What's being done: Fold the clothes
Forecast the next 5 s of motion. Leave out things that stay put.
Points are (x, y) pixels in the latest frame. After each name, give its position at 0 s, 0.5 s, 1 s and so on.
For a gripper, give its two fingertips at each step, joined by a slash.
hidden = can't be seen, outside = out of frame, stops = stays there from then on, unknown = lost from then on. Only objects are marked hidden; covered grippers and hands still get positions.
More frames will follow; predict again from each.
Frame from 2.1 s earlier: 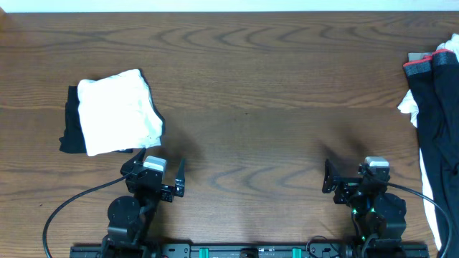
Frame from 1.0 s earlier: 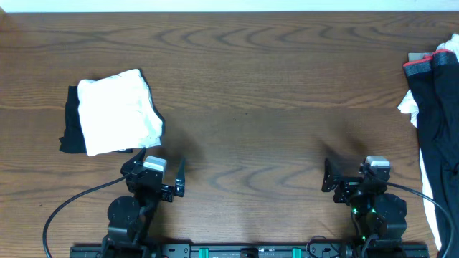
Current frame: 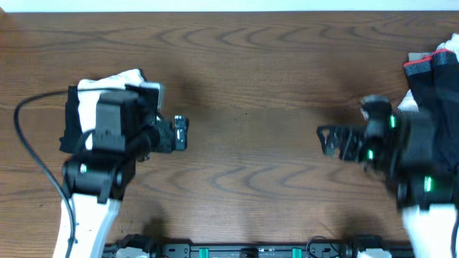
black leggings with red-trimmed waistband: (440, 140) (440, 140) (440, 140) (440, 140) (440, 140) (420, 120) (336, 115) (292, 126) (289, 135) stops
robot's left gripper: (150, 117)/(188, 121) (156, 114)/(194, 120) (156, 128)/(194, 133) (156, 128)/(194, 134) (157, 128)/(194, 134) (156, 118)/(194, 125) (109, 110)/(158, 114) (102, 120)/(151, 122) (137, 119)/(174, 122) (140, 120)/(176, 123) (128, 122)/(171, 126)
robot's right gripper: (318, 123)/(353, 127) (378, 61)/(407, 71) (442, 48)/outside (435, 61)/(458, 76) (442, 66)/(443, 66) outside (261, 39)/(262, 39) (244, 60)/(264, 52) (318, 77)/(340, 78) (365, 115)/(384, 124) (394, 144)/(417, 165)

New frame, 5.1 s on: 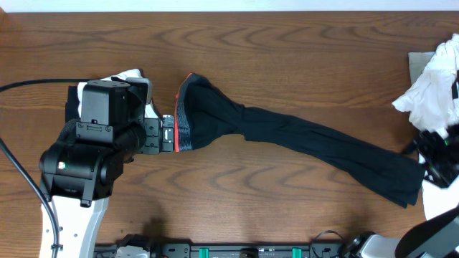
black leggings with red-trimmed waistband: (288, 136) (288, 136) (288, 136) (288, 136) (288, 136) (288, 136) (288, 136) (288, 136) (298, 133) (307, 130) (305, 130)
robot's left gripper: (128, 122)/(171, 126) (128, 122)/(171, 126) (128, 122)/(171, 126) (128, 122)/(171, 126) (128, 122)/(171, 127) (128, 122)/(171, 127) (128, 122)/(171, 126) (128, 122)/(171, 126) (129, 113)/(172, 117) (139, 112)/(179, 116) (159, 119)/(192, 121)
robot's right gripper: (403, 154)/(424, 177) (409, 184)/(419, 203) (414, 186)/(421, 203) (413, 187)/(420, 202) (412, 191)/(412, 191) (423, 163)/(429, 179) (414, 178)/(422, 196) (414, 186)/(414, 186) (438, 137)/(438, 137) (449, 90)/(449, 90) (433, 92)/(433, 92)

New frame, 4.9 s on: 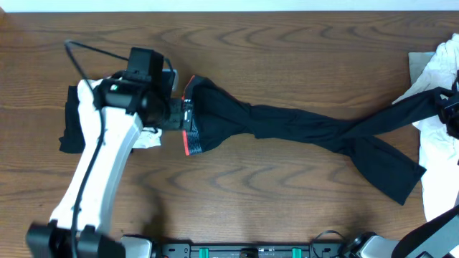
black leggings with red-trimmed waistband: (306, 130) (303, 131) (303, 131) (303, 131) (302, 131) (301, 132) (301, 132) (290, 131) (280, 130) (277, 129) (274, 127)
robot's left gripper: (156, 117)/(190, 120) (165, 148)/(193, 148) (181, 155)/(199, 153) (192, 149)/(193, 149) (161, 83)/(162, 83) (175, 142)/(192, 141) (191, 151)/(199, 150) (188, 125)/(189, 125) (168, 80)/(169, 80) (168, 80)/(168, 80) (164, 73)/(165, 73)
robot's right gripper: (437, 89)/(437, 89) (422, 99)/(424, 109) (412, 109)/(416, 125) (404, 121)/(409, 134) (384, 137)/(392, 149) (375, 136)/(389, 151) (376, 136)/(391, 152) (377, 136)/(391, 152) (376, 138)/(390, 154) (368, 148)/(383, 165) (379, 135)/(393, 150)

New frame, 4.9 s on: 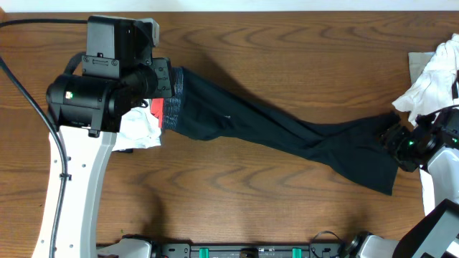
black leggings with red-trimmed waistband: (274, 128) (273, 125) (273, 126) (273, 127) (280, 117) (260, 128) (237, 152) (264, 113) (268, 118) (273, 123) (275, 124)
robot's left gripper: (164, 74)/(165, 74) (164, 66)/(165, 66) (164, 71)/(165, 71) (164, 74)/(165, 74) (154, 67)/(155, 67) (121, 93)/(122, 93) (106, 112)/(108, 113) (165, 34)/(167, 34) (161, 58)/(179, 57) (179, 80)/(195, 83) (193, 88)/(205, 92)
robot's right gripper: (378, 136)/(392, 151) (376, 126)/(387, 141) (376, 117)/(383, 130) (377, 120)/(377, 120) (436, 88)/(436, 88) outside outside outside (424, 68)/(430, 79) (398, 73)/(406, 83) (397, 80)/(405, 90)

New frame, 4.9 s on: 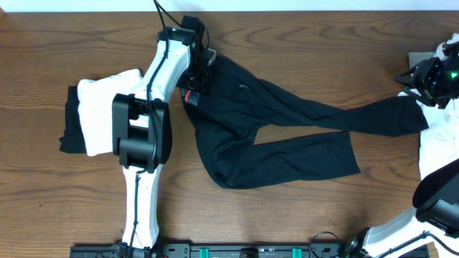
black leggings with red-trimmed waistband: (275, 125) (274, 120) (270, 116) (267, 114) (267, 113) (267, 113) (263, 113) (258, 113) (252, 113) (244, 111) (262, 108)
robot's left gripper: (192, 88)/(206, 92) (201, 77)/(201, 77) (209, 40)/(210, 40) (205, 47)/(222, 54) (166, 60)/(183, 65) (180, 67)/(192, 72) (186, 76)/(187, 76) (151, 72)/(152, 72) (141, 77)/(142, 78) (138, 74)/(139, 74) (138, 74)/(139, 74)
robot's right gripper: (396, 79)/(404, 89) (399, 80)/(407, 89) (399, 79)/(407, 89) (398, 80)/(407, 90) (398, 81)/(406, 91) (398, 82)/(406, 92) (397, 83)/(405, 92) (396, 99)/(408, 111) (363, 152)/(374, 163) (328, 152)/(334, 157) (355, 145)/(355, 145)

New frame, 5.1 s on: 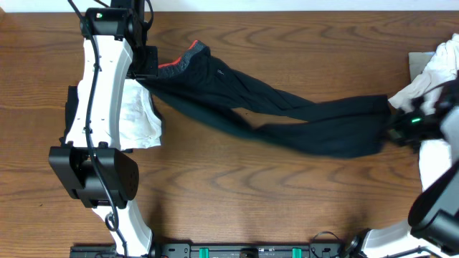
black leggings with red-trimmed waistband: (267, 107) (267, 114) (256, 125) (224, 137) (207, 142) (246, 120) (285, 98) (283, 98) (268, 124) (233, 150) (219, 122)
robot's left gripper: (138, 75)/(139, 75) (134, 94)/(135, 94) (125, 87)/(126, 87) (97, 106)/(99, 106) (100, 52)/(102, 52) outside (154, 28)/(155, 28) (165, 48)/(166, 49) (96, 91)/(98, 92) (27, 149)/(28, 149) (152, 31)/(153, 31)
robot's right gripper: (379, 134)/(379, 134) (408, 136)/(408, 136) (410, 122)/(410, 122) outside outside outside outside (457, 75)/(457, 75) outside outside outside

